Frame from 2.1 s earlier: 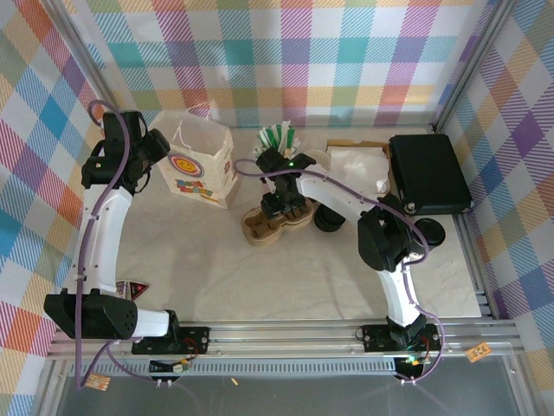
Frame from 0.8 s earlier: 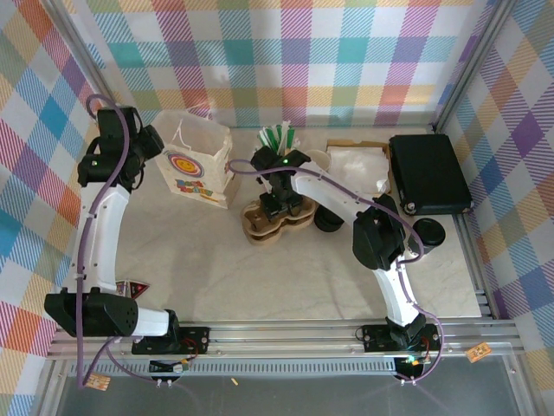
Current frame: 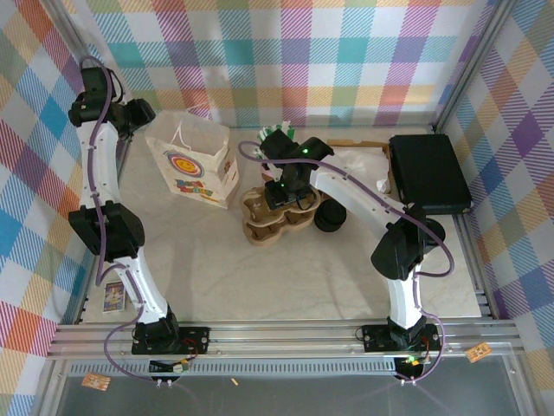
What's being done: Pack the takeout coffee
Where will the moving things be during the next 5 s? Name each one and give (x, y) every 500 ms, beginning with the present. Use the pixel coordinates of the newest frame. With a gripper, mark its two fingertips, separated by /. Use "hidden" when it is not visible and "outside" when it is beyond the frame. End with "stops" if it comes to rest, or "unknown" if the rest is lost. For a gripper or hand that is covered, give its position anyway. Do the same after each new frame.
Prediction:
printed paper bag: (193, 159) (194, 159) (191, 162) (189, 165) (187, 167) (187, 167) (188, 167) (190, 167) (191, 166) (197, 170) (197, 179)
robot's left gripper: (131, 125)/(147, 115) (148, 137)/(153, 134) (150, 165)/(152, 164) (126, 139)/(138, 130) (144, 120)/(157, 116) (160, 129)/(172, 128) (163, 133)/(177, 132) (160, 130)/(177, 129) (165, 133)/(176, 134) (169, 141)/(171, 142) (169, 157)/(169, 157)

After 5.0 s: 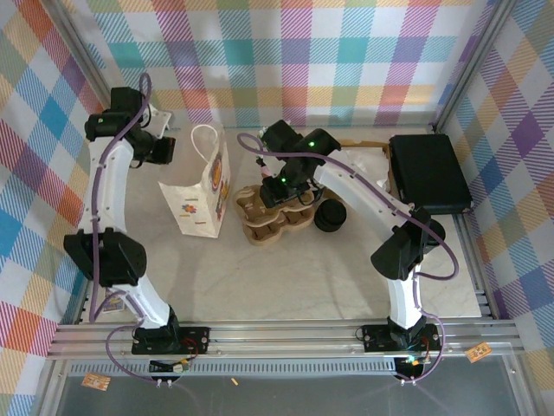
printed paper bag: (197, 179) (196, 211) (202, 231) (197, 245) (197, 241) (197, 237) (201, 243) (205, 248) (209, 253) stops
brown pulp cup carrier: (274, 203) (275, 200) (284, 202) (275, 198) (271, 198) (266, 198) (249, 210) (232, 221) (216, 232) (213, 229) (211, 226)
robot's left gripper: (169, 156)/(169, 156) (169, 196)/(169, 196) (172, 219)/(172, 219) (164, 228)/(164, 228) (168, 219)/(168, 219) (173, 222)/(173, 222) (189, 224)/(189, 224) (189, 229)/(189, 230) (193, 234)/(193, 235) (179, 225)/(191, 236) (179, 228)/(179, 229)
robot's right gripper: (268, 204)/(279, 199) (274, 200)/(284, 194) (289, 201)/(298, 193) (279, 198)/(287, 191) (277, 202)/(285, 196) (266, 199)/(273, 191) (242, 205)/(246, 198) (224, 230)/(227, 223) (221, 236)/(224, 230) (217, 238)/(221, 233) (208, 230)/(212, 225)

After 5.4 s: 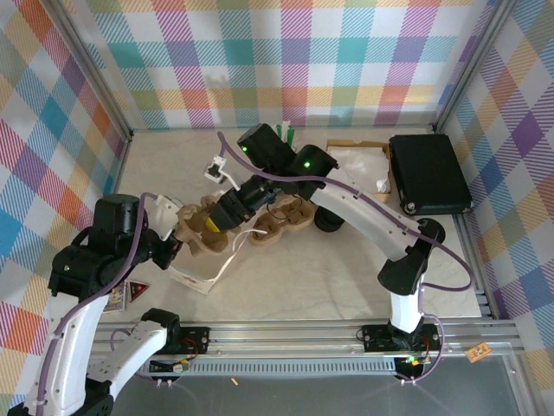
printed paper bag: (210, 247) (221, 252) (218, 257) (221, 274) (225, 271) (228, 268) (230, 266) (228, 265) (226, 262) (228, 258) (229, 256)
brown pulp cup carrier: (209, 224) (226, 226) (227, 227) (227, 242) (227, 246) (227, 237) (226, 227) (228, 223) (226, 223) (223, 227) (222, 223)
robot's left gripper: (184, 232)/(184, 232) (197, 245)/(197, 245) (193, 247)/(193, 247) (189, 260)/(189, 260) (198, 251)/(198, 252) (200, 248)/(200, 248) (202, 245)/(202, 246) (201, 246)/(201, 246) (189, 240)/(196, 246) stops
robot's right gripper: (209, 228)/(213, 223) (228, 230)/(233, 225) (231, 232)/(235, 227) (227, 245)/(231, 239) (232, 249)/(236, 242) (224, 242)/(228, 237) (228, 225)/(234, 224) (229, 222)/(235, 222) (229, 223)/(235, 222) (228, 231)/(233, 226) (225, 225)/(231, 220)

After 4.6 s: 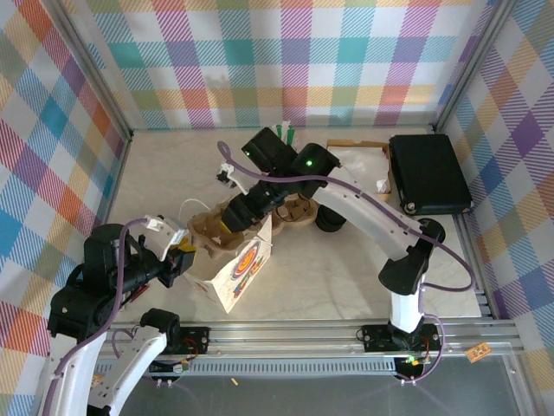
brown pulp cup carrier: (222, 228) (221, 225) (219, 235) (220, 244) (221, 246) (224, 249) (227, 252) (228, 252) (228, 249) (225, 246) (221, 243)
robot's left gripper: (188, 240)/(196, 246) (186, 241)/(194, 248) (181, 245)/(189, 251) (182, 244)/(191, 251) (175, 245)/(186, 249) (186, 258)/(195, 256) (187, 261)/(199, 259) (186, 258)/(199, 257) (186, 254)/(199, 254) (187, 260)/(199, 260) (187, 263)/(199, 264)
robot's right gripper: (225, 228)/(231, 223) (225, 225)/(232, 221) (222, 239)/(228, 232) (224, 244)/(228, 235) (225, 245)/(229, 236) (228, 247)/(232, 237) (229, 248)/(233, 239) (229, 247)/(235, 240) (231, 242)/(238, 236) (227, 228)/(235, 224) (222, 231)/(229, 225)

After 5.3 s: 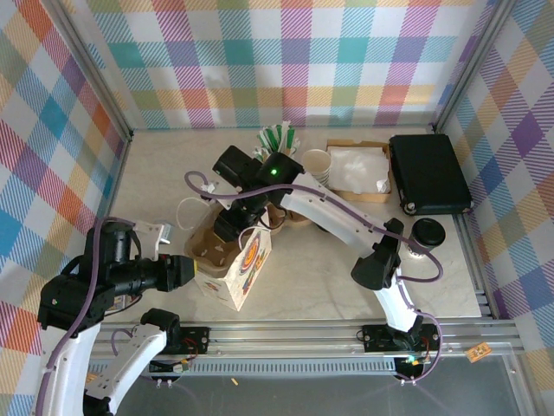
brown pulp cup carrier: (219, 241) (221, 248) (224, 256) (225, 259) (225, 261) (226, 262) (228, 264) (228, 266) (226, 270) (228, 271) (229, 273)
robot's left gripper: (186, 263)/(197, 264) (178, 260)/(190, 261) (181, 254)/(194, 254) (195, 249)/(199, 248) (192, 248)/(192, 248) stops
robot's right gripper: (222, 237)/(228, 230) (226, 245)/(232, 237) (227, 254)/(231, 245) (227, 255)/(231, 246) (229, 258)/(232, 249) (229, 260)/(233, 251) (230, 265)/(234, 256) (231, 269)/(234, 260) (230, 270)/(234, 260) (231, 274)/(236, 262) (232, 277)/(237, 265)

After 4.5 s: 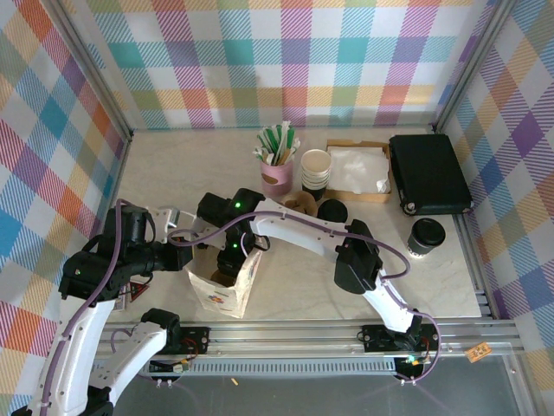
printed paper bag: (224, 263) (224, 263) (224, 261) (224, 261) (222, 262) (222, 264) (222, 263) (229, 264) (259, 269) (286, 279) (287, 280)
brown pulp cup carrier: (228, 271) (229, 273) (229, 274) (229, 275) (229, 273) (229, 272) (228, 269) (229, 267) hidden (287, 282) (287, 283)
robot's left gripper: (193, 249)/(193, 249) (193, 250)/(193, 250) (193, 251)/(193, 251) (191, 252)/(191, 252) (190, 253)/(190, 253) (190, 255)/(190, 255) (190, 255)/(190, 255) (186, 255)/(195, 256) (187, 246)/(196, 247) (202, 225)/(210, 224) (222, 206)/(230, 206)
robot's right gripper: (231, 274)/(236, 262) (232, 277)/(237, 265) (235, 282)/(240, 270) (236, 284)/(241, 271) (232, 282)/(240, 263) (222, 274)/(233, 251) (214, 264)/(226, 241) (204, 248)/(218, 225) (201, 239)/(217, 215) (215, 250)/(228, 227) (218, 246)/(232, 218)

